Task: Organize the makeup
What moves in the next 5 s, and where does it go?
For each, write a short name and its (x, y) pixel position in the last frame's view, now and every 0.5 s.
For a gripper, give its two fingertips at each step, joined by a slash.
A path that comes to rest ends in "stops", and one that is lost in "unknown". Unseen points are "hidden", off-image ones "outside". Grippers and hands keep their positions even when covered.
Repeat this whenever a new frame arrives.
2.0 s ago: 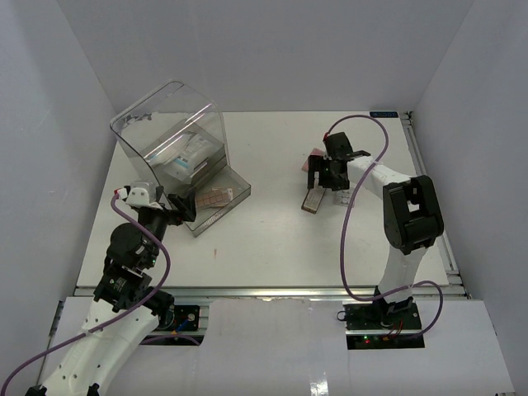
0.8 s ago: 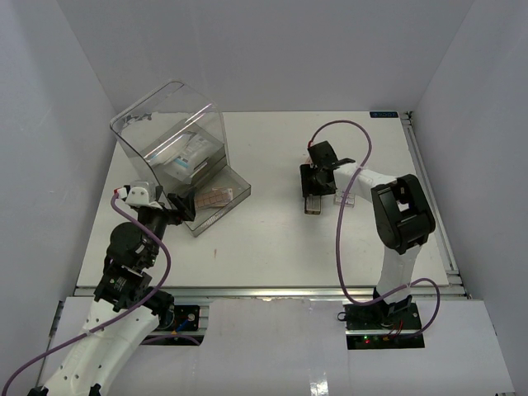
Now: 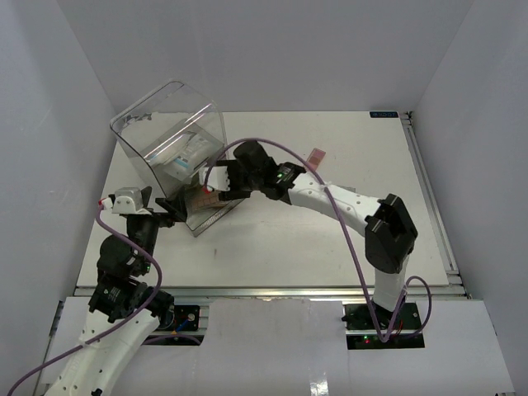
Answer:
robot's left gripper: (152, 185)/(182, 185) (146, 186)/(176, 184) (144, 186)/(175, 184) (144, 186)/(175, 184) (155, 184)/(186, 186) (207, 190)/(230, 200) (291, 156)/(309, 165) (303, 153)/(322, 162) (303, 158)/(320, 168) (308, 160)/(321, 169) (310, 162)/(320, 169)
robot's right gripper: (229, 189)/(228, 171) (216, 206)/(206, 193) (209, 205)/(198, 193) (213, 212)/(196, 195) (235, 186)/(233, 158) (310, 176)/(325, 162) (351, 171)/(366, 163) stops

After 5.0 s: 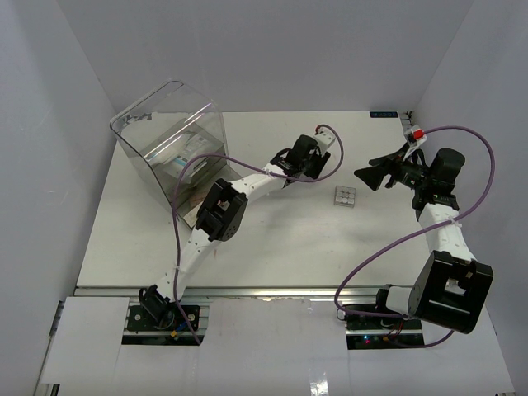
pink blush palette: hidden hidden (271, 172) hidden hidden hidden hidden (232, 184) (232, 183) hidden (229, 178)
robot's left gripper: (310, 162)/(320, 169) (298, 172)/(307, 183) (253, 172)/(264, 181) (226, 185)/(241, 185) (219, 195)/(233, 189) (223, 187)/(235, 180) (221, 183)/(233, 175) (216, 185)/(235, 173) (220, 183)/(242, 173) (219, 184)/(244, 191) (198, 198)/(223, 207)
robot's right gripper: (355, 170)/(369, 161) (354, 172)/(368, 162) (355, 171)/(368, 162) (354, 172)/(367, 163) (354, 172)/(367, 163) (354, 172)/(367, 163) (354, 172)/(367, 163) (354, 172)/(367, 163) (354, 173)/(367, 164) (333, 179)/(353, 174) (333, 197)/(357, 196)

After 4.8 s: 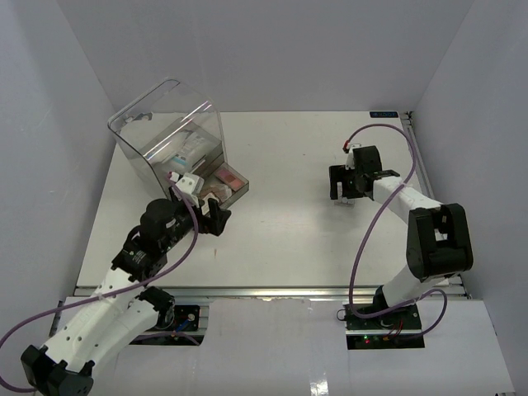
square grey eyeshadow palette: (345, 196) (345, 196) (345, 196) hidden (252, 171) (222, 178) (220, 179) (225, 182) (225, 182) hidden hidden
robot's left gripper: (205, 201)/(230, 210) (195, 196)/(222, 204) (195, 195)/(221, 204) (193, 195)/(220, 203) (182, 192)/(210, 199) (174, 191)/(203, 196) (173, 191)/(202, 196) (173, 191)/(202, 196) (213, 201)/(229, 207) (245, 211)/(245, 211) (229, 207)/(230, 208)
robot's right gripper: (331, 195)/(355, 193) (333, 200)/(357, 200) (335, 198)/(356, 199) (332, 197)/(351, 194) (258, 181)/(266, 162) (219, 188)/(227, 173) (219, 186)/(228, 171) (225, 192)/(236, 173) (296, 196)/(305, 172) (317, 202)/(324, 182) (320, 200)/(327, 181)

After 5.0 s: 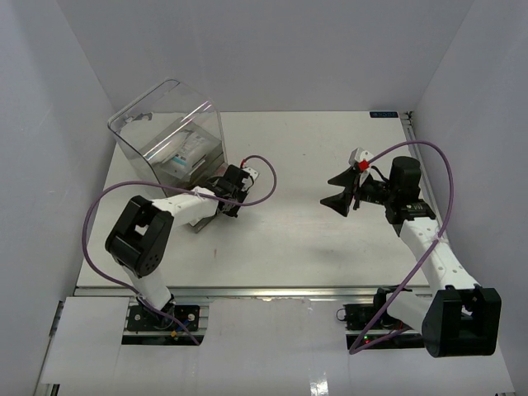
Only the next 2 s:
clear organizer drawer: (210, 196) (199, 181) (191, 172) stops
robot's left gripper: (228, 206)/(230, 208) (209, 193)/(226, 203) (203, 185)/(221, 197) (228, 181)/(250, 195) (218, 195)/(238, 217)
robot's right gripper: (320, 200)/(328, 181) (323, 198)/(331, 180) (325, 197)/(334, 179) (332, 195)/(346, 174) (348, 199)/(368, 183)

